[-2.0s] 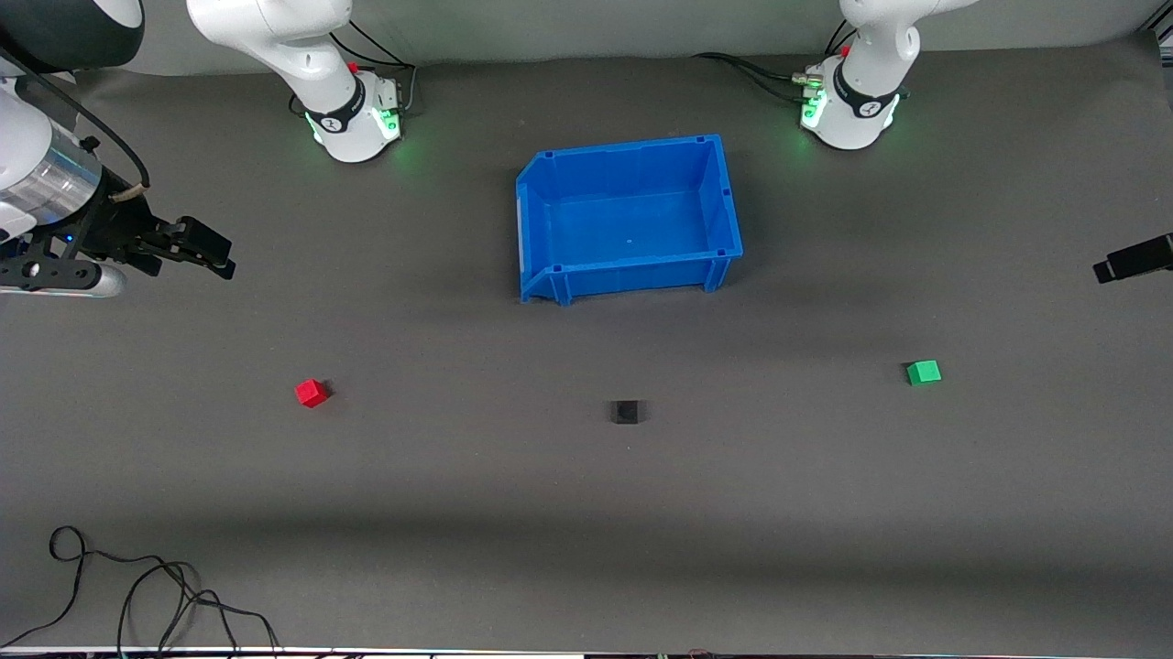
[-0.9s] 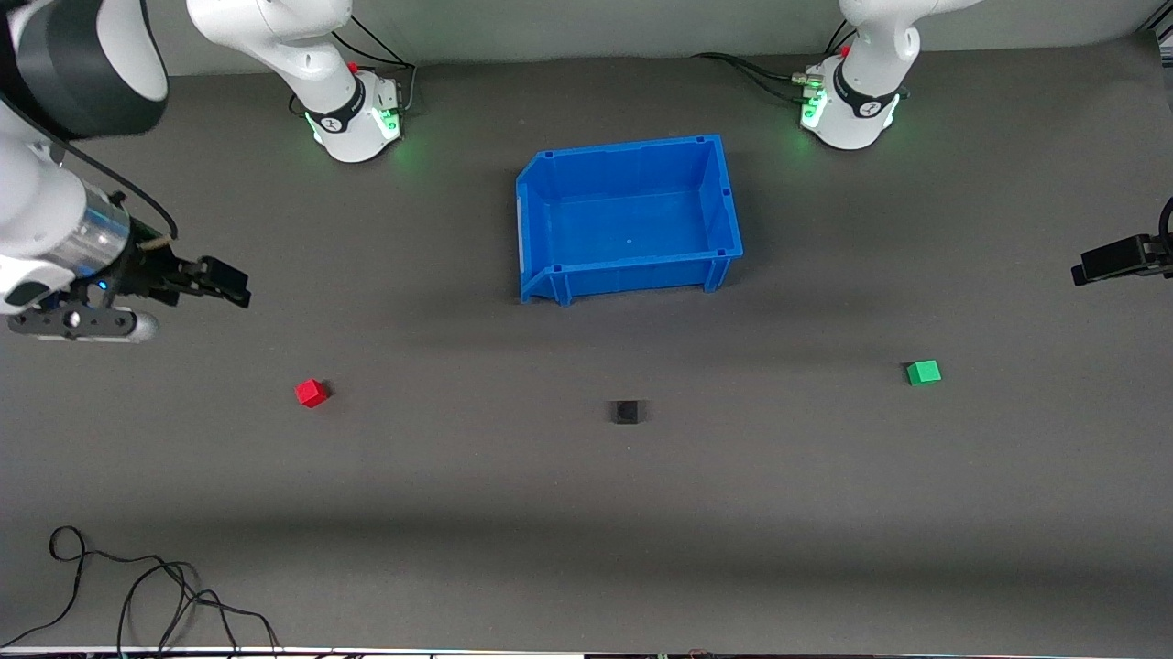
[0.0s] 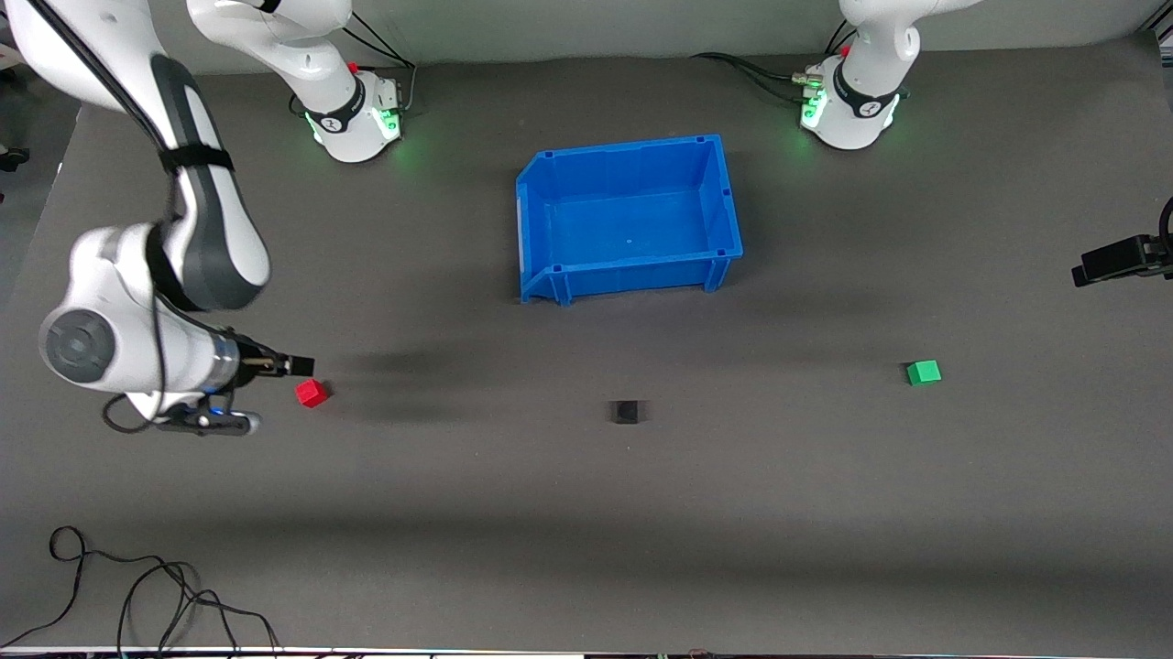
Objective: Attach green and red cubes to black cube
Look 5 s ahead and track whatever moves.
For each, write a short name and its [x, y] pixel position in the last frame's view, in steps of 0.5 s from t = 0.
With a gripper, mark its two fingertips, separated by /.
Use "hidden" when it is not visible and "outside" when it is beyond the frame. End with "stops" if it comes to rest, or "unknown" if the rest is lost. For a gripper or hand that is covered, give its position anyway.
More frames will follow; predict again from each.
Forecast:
red cube: [312, 392] [312, 392] [312, 392] [312, 392] [312, 392] [312, 398] [340, 406] [418, 393] [472, 386] [506, 392] [548, 403]
robot's left gripper: [1079, 278]/[1162, 271] [1099, 284]/outside [1103, 294]/[1167, 256] [1084, 347]/[1104, 280] [1012, 409]/[1003, 351] [960, 415]/[949, 363] [951, 409]/[938, 361] [940, 398]/[932, 350] [928, 379]/[928, 331] [925, 371]/[928, 330] [923, 366]/[933, 328]
robot's right gripper: [256, 365]/[309, 369] [283, 396]/[332, 398] [288, 397]/[335, 395] [289, 397]/[329, 392] [301, 396]/[321, 393] [308, 405]/[328, 407] [318, 410]/[336, 420] [404, 391]/[419, 406] [472, 382]/[485, 399] [501, 380]/[512, 399] [553, 408]/[558, 428]

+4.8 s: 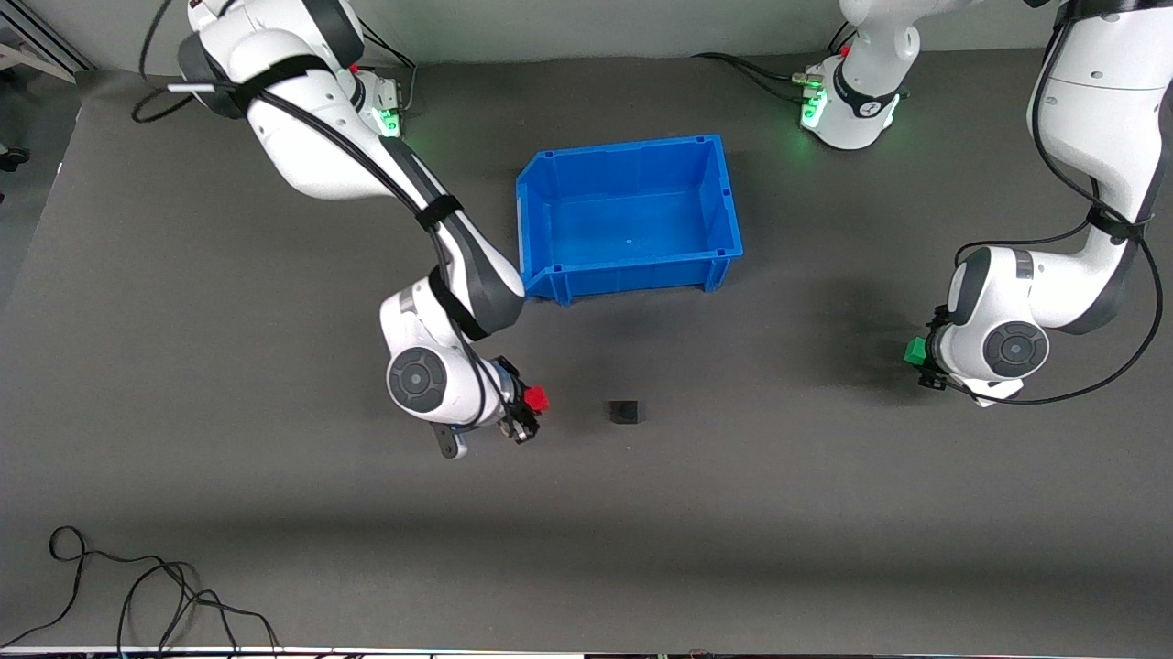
red cube: [533, 399] [566, 409] [587, 413] [594, 415] [602, 417] [613, 412] [618, 414] [620, 413] stops
green cube: [916, 351] [916, 349] [915, 347] [915, 346] [920, 344] [922, 341] [922, 348] [867, 389] [799, 423] [700, 412] [671, 407]
robot's left gripper: [923, 366]/[932, 328] [918, 366]/[932, 331] [907, 367]/[924, 332] [904, 364]/[922, 330] [922, 359]/[940, 324] [922, 353]/[935, 330] [928, 359]/[937, 341] [906, 406]/[907, 386] [804, 436]/[802, 415] [703, 428]/[702, 407] [671, 416]/[671, 397]
robot's right gripper: [528, 394]/[536, 414] [578, 407]/[581, 428] [587, 404]/[589, 424] [589, 407]/[590, 427] [600, 410]/[601, 430] [610, 405]/[610, 425] [616, 406]/[617, 427] stops

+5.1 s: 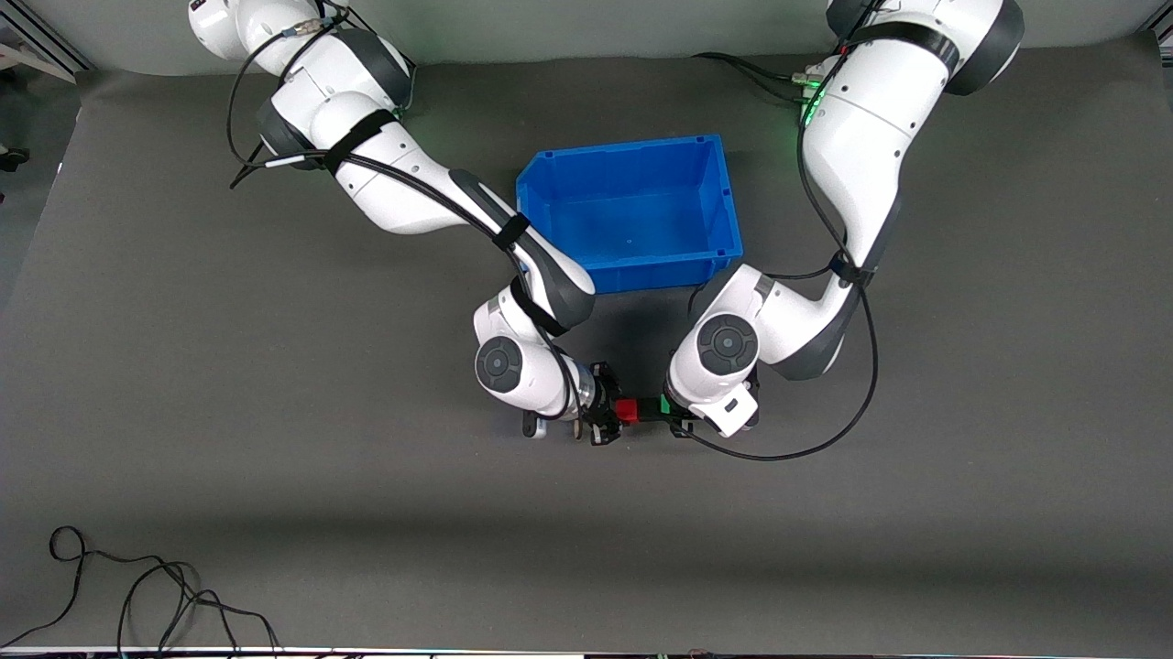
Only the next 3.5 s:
robot's left gripper: [671, 416]/[671, 397] [672, 436]/[673, 391] [765, 471]/[766, 416] [912, 443]/[936, 388] [1093, 351]/[1149, 305] [1142, 309]/outside [1114, 305]/outside [1102, 304]/[1171, 269]
robot's right gripper: [624, 402]/[625, 423] [624, 396]/[625, 431] [594, 389]/[600, 439] [511, 385]/[537, 431] [395, 368]/[437, 403] [270, 348]/[328, 371] [205, 300]/[270, 312] [147, 280]/[214, 290]

